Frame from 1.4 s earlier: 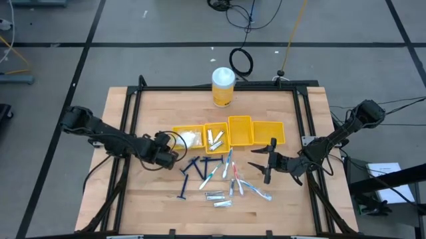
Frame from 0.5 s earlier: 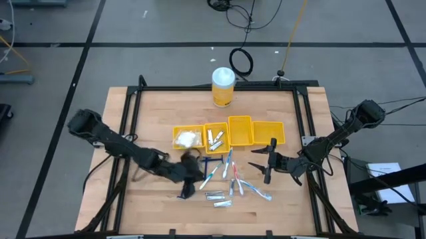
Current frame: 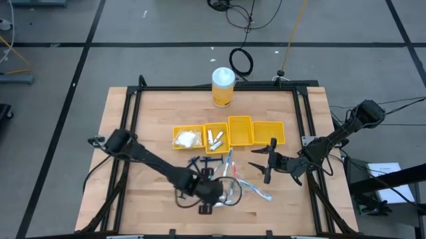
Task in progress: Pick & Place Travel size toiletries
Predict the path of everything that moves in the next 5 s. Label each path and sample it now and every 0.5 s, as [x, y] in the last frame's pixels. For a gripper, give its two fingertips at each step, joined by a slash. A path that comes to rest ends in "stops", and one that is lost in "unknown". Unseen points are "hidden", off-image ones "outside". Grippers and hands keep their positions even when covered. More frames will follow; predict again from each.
robot's left gripper: [218, 191]/[217, 195] [215, 185]/[215, 193] [211, 182]/[212, 192] [211, 182]/[211, 189] [210, 186]/[210, 189] [215, 188]/[215, 189] [221, 171]/[221, 173] [220, 142]/[221, 144] [211, 133]/[213, 134] [214, 133]/[216, 135] [213, 132]/[218, 138]

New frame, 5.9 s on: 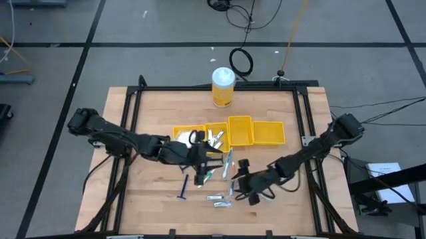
small silver toothpaste tube: [232, 188] [230, 188] [229, 188] [228, 189] [219, 167] [216, 141] [216, 144] stops
robot's left gripper: [224, 152]/[224, 165] [207, 139]/[208, 150] stops
robot's right gripper: [234, 190]/[232, 180] [233, 188]/[230, 179] [235, 188]/[232, 182] [233, 187]/[232, 185] [224, 167]/[223, 165] [219, 145]/[220, 142] [218, 149]/[220, 141] [226, 196]/[224, 187] [227, 211]/[225, 200] [230, 207]/[229, 200] [230, 207]/[229, 204]

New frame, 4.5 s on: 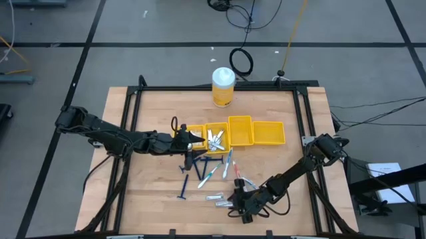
small silver toothpaste tube: [224, 204] [224, 205] [222, 200] [216, 169] [215, 146] [216, 144] stops
small silver toothpaste tube: [215, 197] [215, 197] [215, 197] [215, 197] [215, 197] [215, 197] [215, 197] [215, 197] [215, 198] [216, 201] [216, 176]
robot's right gripper: [230, 207]/[229, 200] [230, 207]/[229, 204] [227, 203]/[226, 199] [217, 169]/[218, 165] [219, 147]/[220, 143] [219, 143]/[220, 139] [217, 149]/[220, 140] [219, 200]/[218, 190] [219, 203]/[217, 194] [220, 198]/[220, 196] [219, 189]/[219, 187]

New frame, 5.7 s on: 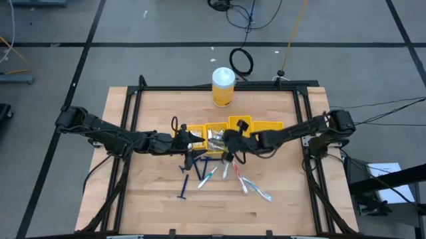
dark blue disposable razor: [184, 188] [184, 188] [184, 188] [184, 188] hidden hidden hidden hidden [222, 180] [229, 175] [234, 175]
robot's left gripper: [206, 140]/[208, 149] [206, 140]/[208, 149] [206, 140]/[208, 149] [201, 166]/[201, 176] [190, 182]/[195, 191] [178, 187]/[186, 193] [178, 192]/[182, 195] [184, 188]/[184, 188] [209, 182]/[209, 182] [231, 173]/[231, 174] [234, 175]/[234, 176]
robot's right gripper: [222, 137]/[223, 136] [221, 136]/[224, 131] [217, 162]/[218, 153] [239, 197]/[237, 189] [255, 187]/[253, 178] [258, 184]/[256, 176] [258, 184]/[256, 176] [258, 184]/[256, 176] [248, 169]/[247, 161] [237, 180]/[235, 170] [236, 178]/[235, 171]

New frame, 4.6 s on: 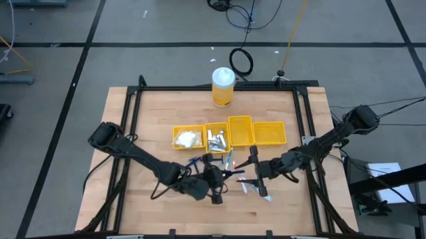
dark blue disposable razor: [233, 173] [234, 175] [235, 171] [243, 146] [245, 133] stops
dark blue disposable razor: [190, 164] [190, 164] [190, 164] [190, 164] [190, 164] [190, 164] [190, 164] [190, 164] [194, 172] [199, 186] [199, 192]
robot's left gripper: [232, 173]/[233, 173] [235, 175]/[235, 176] [236, 173]/[237, 179] [218, 166]/[224, 179] [201, 166]/[207, 175] [202, 163]/[208, 171] [198, 170]/[204, 178] [184, 168]/[189, 174] [187, 171]/[192, 177] [192, 187]/[196, 195] [196, 186]/[198, 194]
robot's right gripper: [237, 181]/[234, 169] [236, 176]/[235, 174] [234, 173]/[234, 171] [237, 139]/[238, 138] [245, 125]/[248, 123] [239, 139]/[242, 129] [241, 152]/[239, 141] stops

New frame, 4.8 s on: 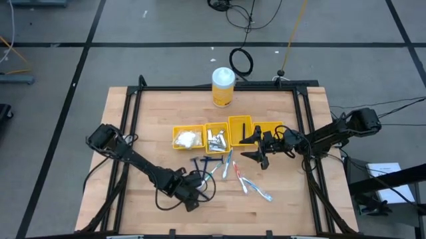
dark blue disposable razor: [199, 193] [200, 192] [200, 191] [202, 189] [212, 182] [221, 175] [229, 169] [230, 166] [232, 163] [236, 153] [245, 133]
robot's left gripper: [195, 186]/[198, 195] [198, 186]/[197, 195] [198, 188]/[198, 197] [195, 191]/[195, 192] [202, 192]/[202, 192] [216, 173]/[216, 173] [234, 168]/[234, 168] [238, 167]/[238, 167] [237, 165]/[238, 168] [233, 166]/[236, 180] [217, 169]/[221, 179]
robot's right gripper: [240, 152]/[239, 142] [240, 152]/[239, 142] [240, 152]/[239, 142] [240, 152]/[239, 142] [240, 153]/[239, 142] [238, 168]/[235, 155] [238, 172]/[235, 159] [238, 170]/[236, 161] [237, 166]/[237, 165] [235, 144]/[235, 143] [243, 125]/[244, 124]

